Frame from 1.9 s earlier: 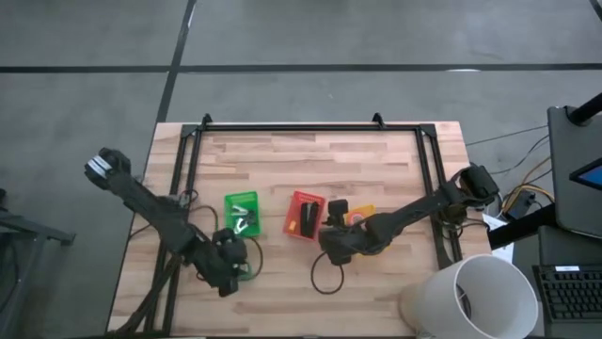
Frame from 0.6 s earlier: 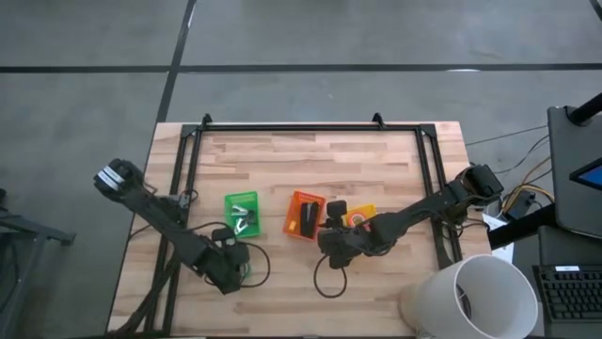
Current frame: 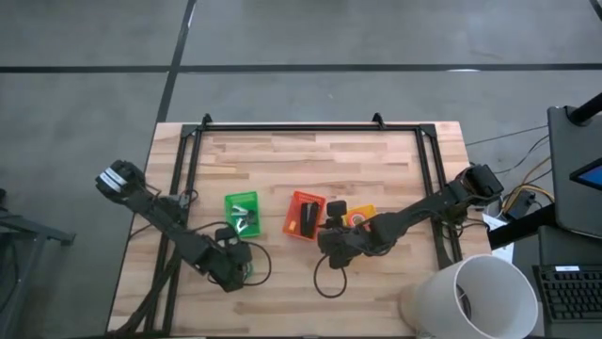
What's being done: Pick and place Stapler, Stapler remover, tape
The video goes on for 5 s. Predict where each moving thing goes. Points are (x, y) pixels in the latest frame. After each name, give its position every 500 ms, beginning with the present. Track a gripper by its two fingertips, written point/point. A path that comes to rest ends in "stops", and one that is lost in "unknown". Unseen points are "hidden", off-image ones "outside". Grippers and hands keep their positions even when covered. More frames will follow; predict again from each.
green tape roll: (245, 269) (247, 266) (266, 245) (276, 240) (279, 245) (279, 244) (282, 244) (286, 244) (315, 232) hidden hidden
robot's left gripper: (244, 259)/(245, 265) (248, 256)/(248, 259) (270, 236)/(271, 238) (274, 226)/(276, 230) (275, 235)/(277, 238) (274, 231)/(276, 235) (278, 227)/(281, 231) (282, 230)/(284, 234) (279, 225)/(287, 239) stops
robot's right gripper: (319, 232)/(319, 227) (318, 233)/(318, 228) (310, 260)/(309, 256) (298, 261)/(296, 253) (294, 267)/(287, 248) (291, 270)/(283, 251) (287, 263)/(281, 247) (286, 256)/(285, 253) (308, 252)/(307, 249) (355, 231)/(356, 229) (368, 240)/(369, 238)

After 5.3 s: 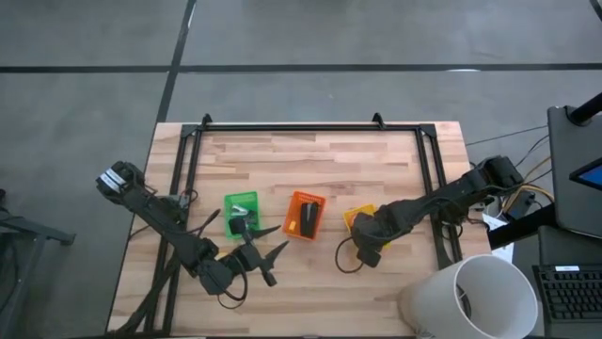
yellow tape roll: (224, 262) (224, 262) (224, 262) hidden hidden hidden (253, 269) (267, 272) (290, 276) (297, 268) (298, 266)
robot's left gripper: (279, 225)/(287, 239) (279, 225)/(287, 239) (277, 230)/(284, 244) (266, 259)/(269, 273) (230, 263)/(235, 274) (225, 261)/(231, 271) (238, 269)/(239, 272) (281, 280)/(281, 283) (290, 285)/(290, 289) (297, 276)/(297, 280) (298, 273)/(298, 278)
robot's right gripper: (370, 243)/(371, 241) (368, 247)/(370, 242) (360, 244)/(363, 234) (343, 247)/(344, 237) (339, 247)/(341, 237) (339, 246)/(341, 237) (337, 246)/(338, 238) (326, 251)/(325, 243) (311, 257)/(308, 243) (304, 265)/(300, 244) (303, 263)/(300, 245)

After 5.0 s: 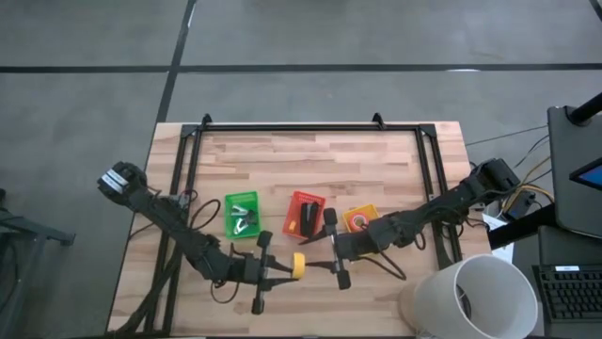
robot's left gripper: (298, 273)/(298, 278) (300, 273)/(299, 278) (299, 272)/(298, 277) (299, 263)/(298, 278) (299, 258)/(299, 275) (299, 258)/(299, 275) (299, 258)/(299, 275) (298, 258)/(299, 275) (298, 253)/(299, 261) (301, 248)/(301, 249) (295, 226)/(295, 227)
robot's right gripper: (303, 263)/(300, 245) (299, 264)/(296, 249) (298, 257)/(297, 253) (307, 254)/(306, 251) (352, 225)/(352, 223) (369, 229)/(370, 227) (372, 234)/(373, 231) (371, 233)/(375, 225) (356, 228)/(358, 222) (328, 247)/(328, 247) (327, 239)/(327, 239)

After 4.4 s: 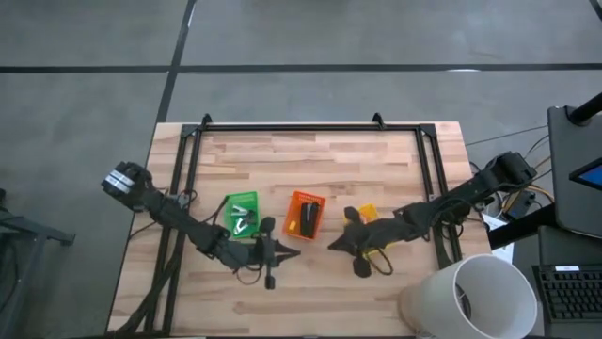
robot's left gripper: (300, 253)/(300, 254) (299, 229)/(299, 229) (272, 216)/(272, 217) (254, 207)/(254, 207) (246, 201)/(246, 201) (241, 198)/(241, 199) stops
robot's right gripper: (329, 247)/(329, 247) (326, 238)/(326, 238) (331, 217)/(331, 217) (339, 212)/(339, 212) (358, 202)/(358, 202) (370, 202)/(370, 202) (372, 206)/(372, 206) stops

